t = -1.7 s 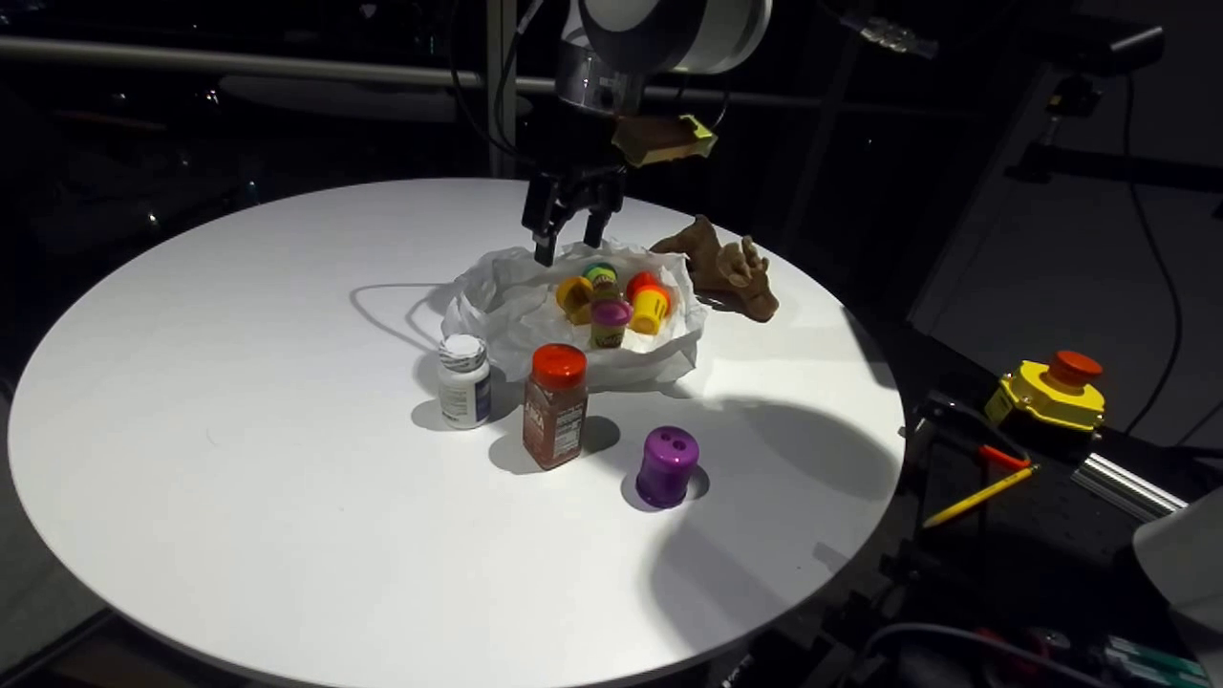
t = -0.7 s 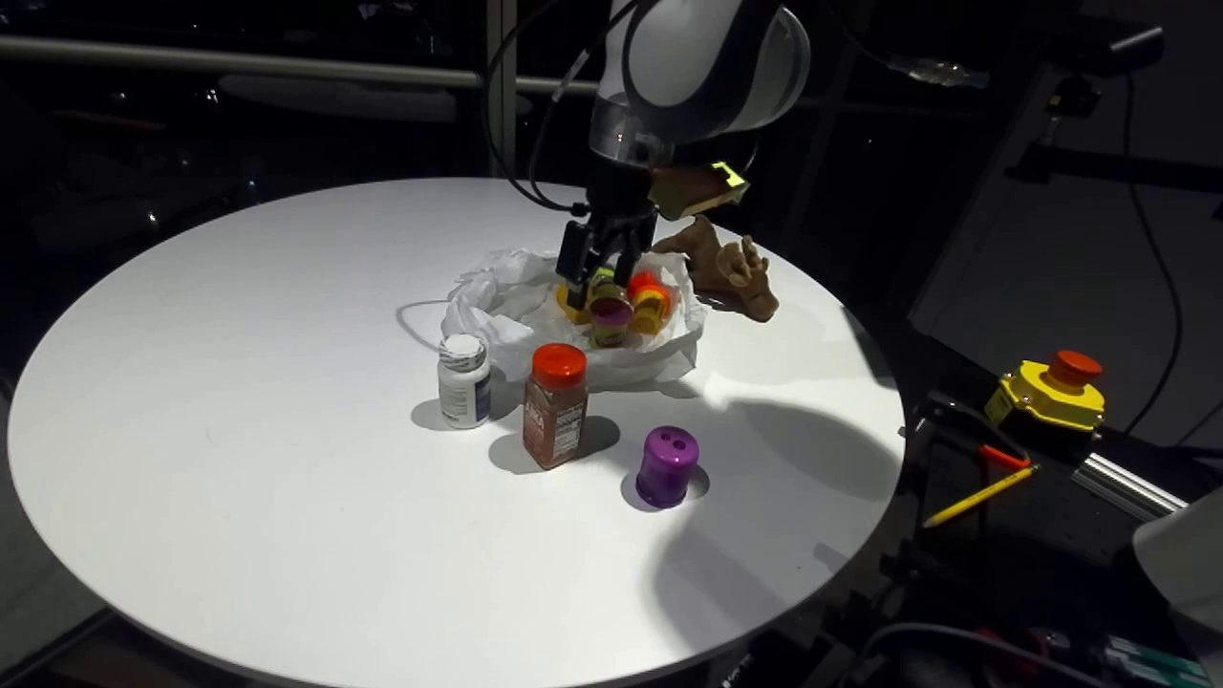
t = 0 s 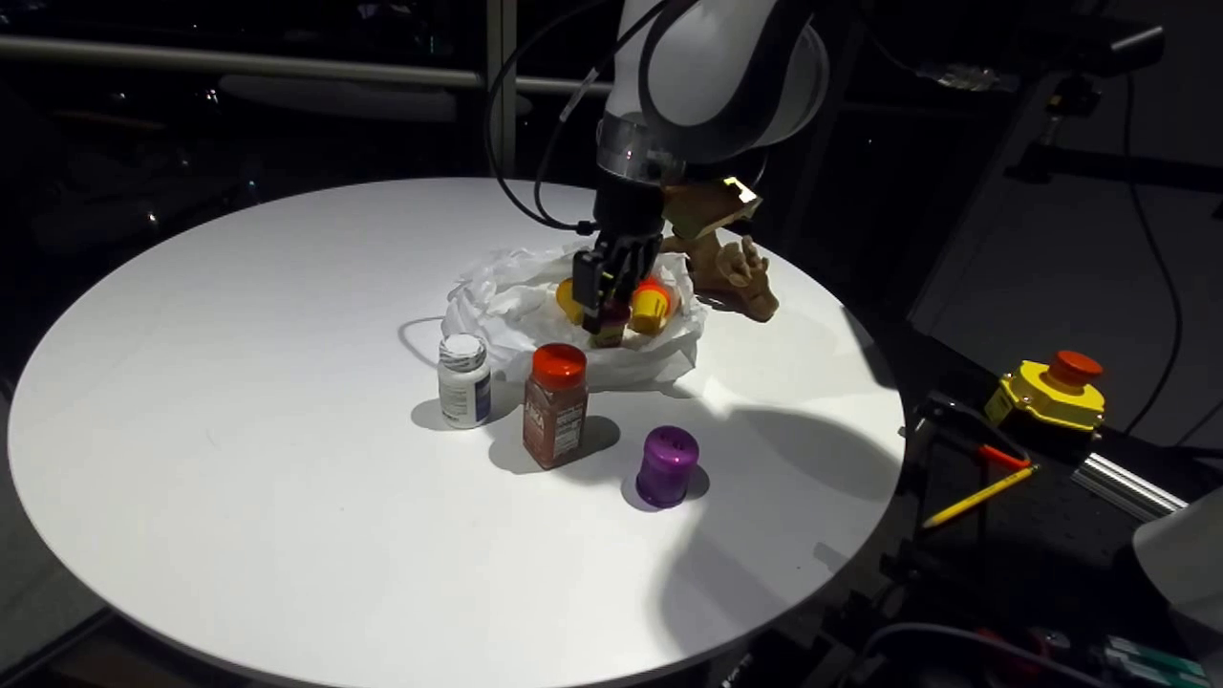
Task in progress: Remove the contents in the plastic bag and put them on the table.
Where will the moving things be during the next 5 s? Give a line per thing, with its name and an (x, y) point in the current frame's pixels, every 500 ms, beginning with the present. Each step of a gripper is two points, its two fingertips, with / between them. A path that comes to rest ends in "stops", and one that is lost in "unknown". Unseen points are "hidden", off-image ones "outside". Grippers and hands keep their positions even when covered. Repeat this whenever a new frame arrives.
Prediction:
yellow tub with pink lid: (610, 323) (661, 302) (712, 282) (749, 298) (747, 318) stops
yellow tub with yellow lid: (577, 300) (577, 300) (577, 300) (577, 300) (577, 300) (577, 300) (577, 300) (577, 300) (578, 300) (579, 300) (605, 305)
gripper: (618, 313)/(593, 329) (635, 303)/(612, 317) (720, 261)/(698, 272) (762, 284)/(741, 295) (762, 291)/(733, 302) (728, 247)/(689, 260) (632, 247)/(583, 261) (600, 283)/(542, 297) (595, 298)/(535, 312) (590, 302)/(550, 310) (599, 290)/(567, 296)

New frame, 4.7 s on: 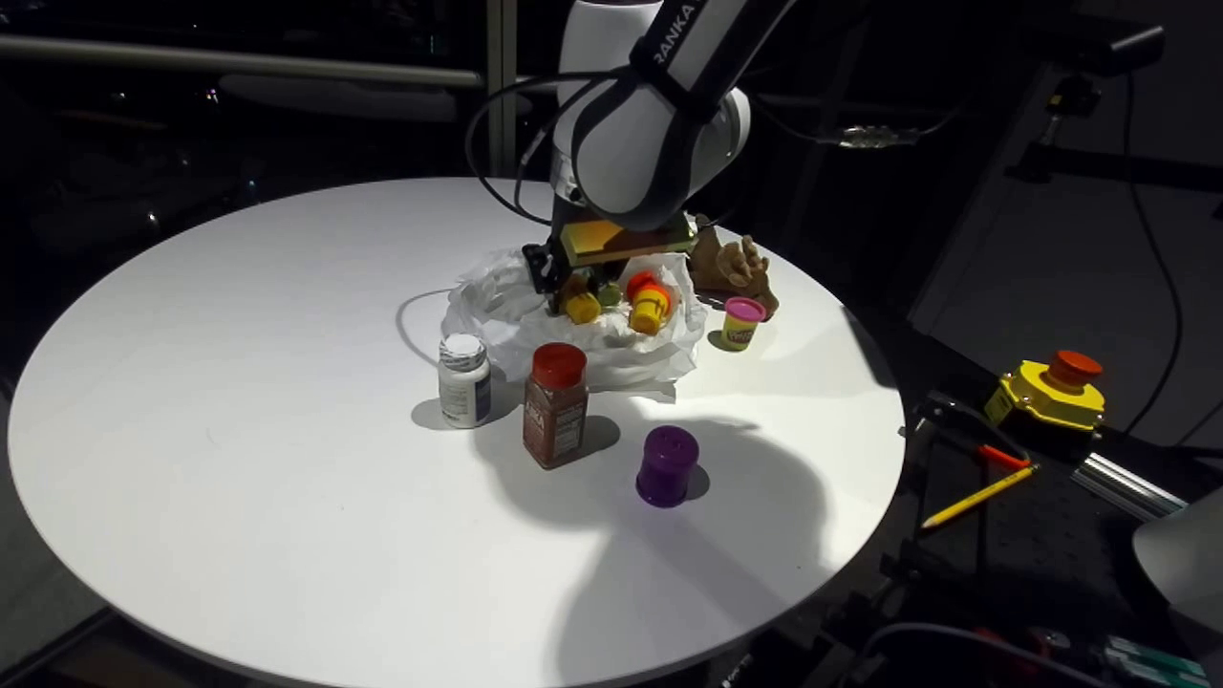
yellow tub with yellow lid: (579, 300) (628, 310) (677, 320) (723, 330) (732, 350) (750, 360) stops
gripper: (588, 301)/(556, 307) (619, 285)/(588, 290) (684, 300)/(657, 310) (706, 314)/(684, 329) (724, 341)/(705, 358) (748, 354)/(732, 372) (751, 342)/(729, 367) (761, 263)/(725, 290) (680, 205)/(636, 227) (607, 234)/(556, 258) (621, 262)/(570, 289)

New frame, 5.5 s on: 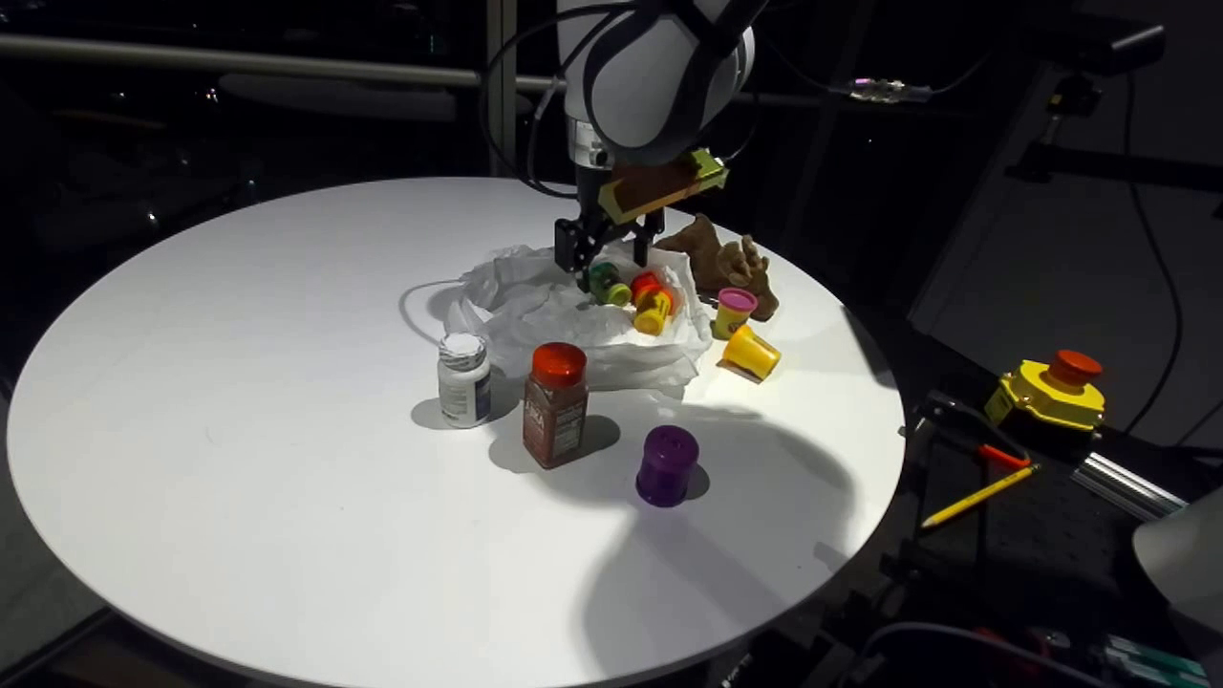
small green can: (608, 287) (608, 287) (610, 285) (651, 244) (741, 251) (750, 267) (752, 286) (765, 307) (759, 306) stops
gripper: (639, 263)/(588, 288) (630, 273)/(588, 291) (622, 276)/(596, 288) (657, 237)/(634, 247) (749, 233)/(732, 243) (744, 271)/(733, 285) (753, 283)/(742, 296) (767, 302)/(757, 314) (767, 276)/(745, 294) (753, 216)/(716, 228) (677, 199)/(626, 204)

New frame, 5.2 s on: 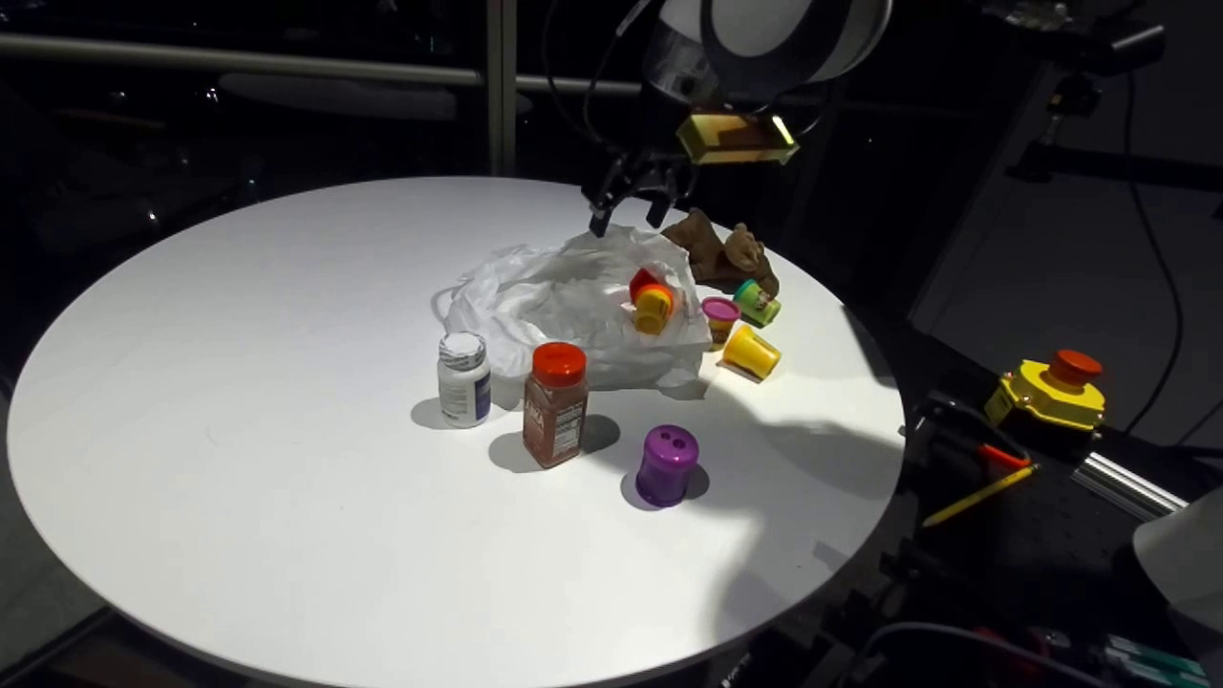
red toy strawberry: (646, 287) (646, 287) (646, 287) (645, 288) (644, 288) (637, 282) (624, 263) (661, 233) (744, 255) (780, 279) (796, 311)
gripper: (651, 224)/(599, 233) (637, 266)/(586, 284) (652, 267)/(602, 286) (663, 290)/(618, 311) (656, 295)/(632, 305) (658, 290)/(634, 300) (633, 274)/(608, 280) (663, 241)/(637, 245) (754, 261)/(731, 266) (787, 294)/(767, 302) (803, 326)/(787, 337)

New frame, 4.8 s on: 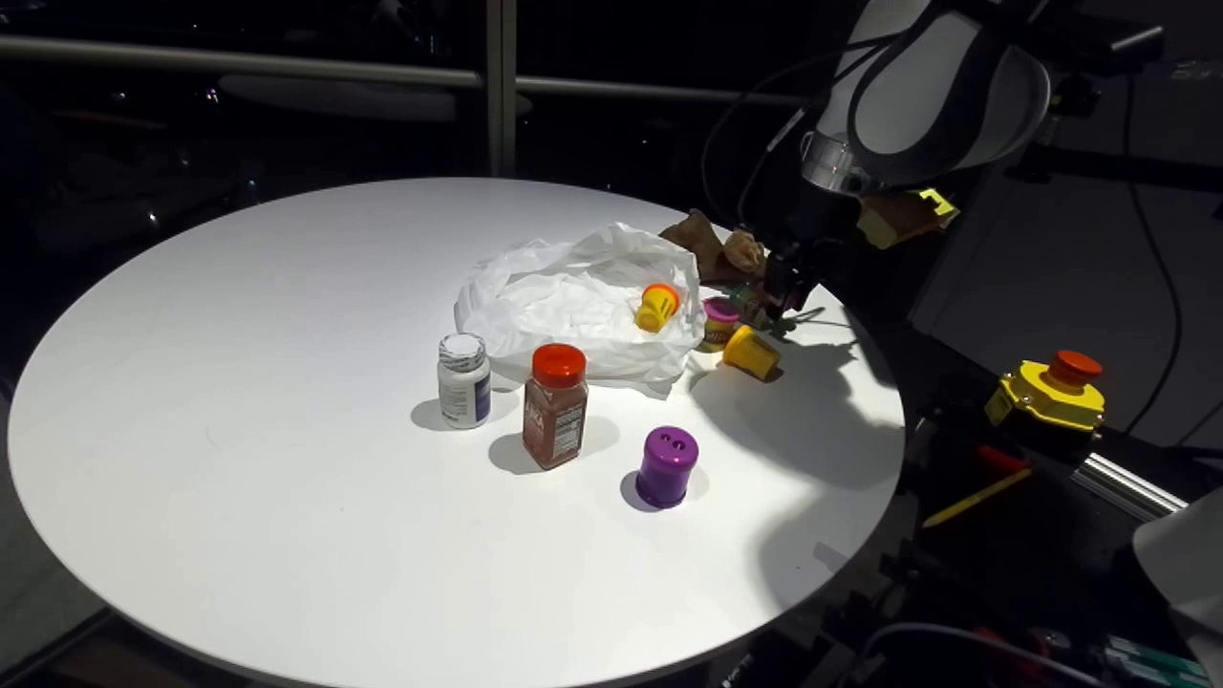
red toy strawberry: (789, 292) (805, 339) (791, 331) stops
gripper: (792, 306)/(774, 316) (815, 352)/(801, 365) (800, 337)/(781, 351) (801, 273)/(762, 290) (761, 212)/(717, 222) (675, 215)/(616, 215) (654, 276)/(587, 272) (664, 301)/(594, 297) (664, 313)/(597, 308) (676, 311)/(611, 306) (671, 317)/(626, 314)

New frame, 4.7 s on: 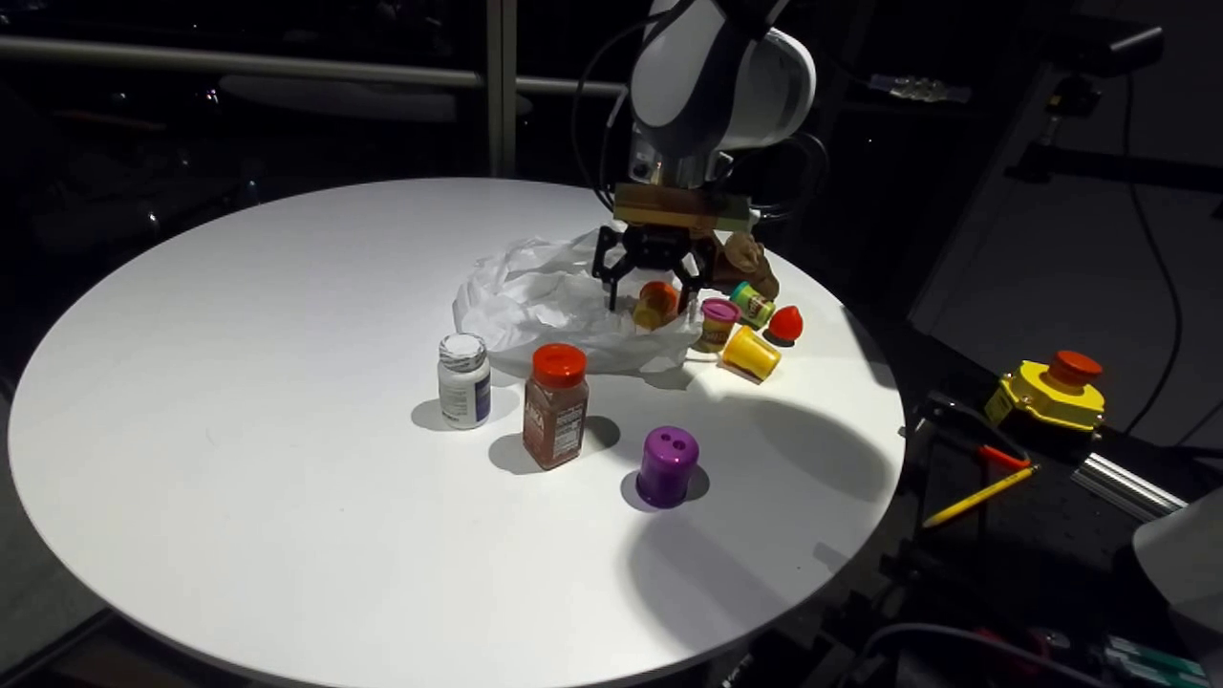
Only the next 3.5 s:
yellow tub with orange lid: (655, 304) (657, 277) (658, 251) (674, 261) (715, 342) (730, 399) (736, 424) (736, 424)
gripper: (680, 312)/(617, 307) (659, 314)/(630, 312) (649, 261)/(619, 257) (691, 266)/(660, 269) (736, 343)/(711, 362) (752, 409)/(738, 435) (751, 402)/(735, 436) (740, 271)/(695, 296)

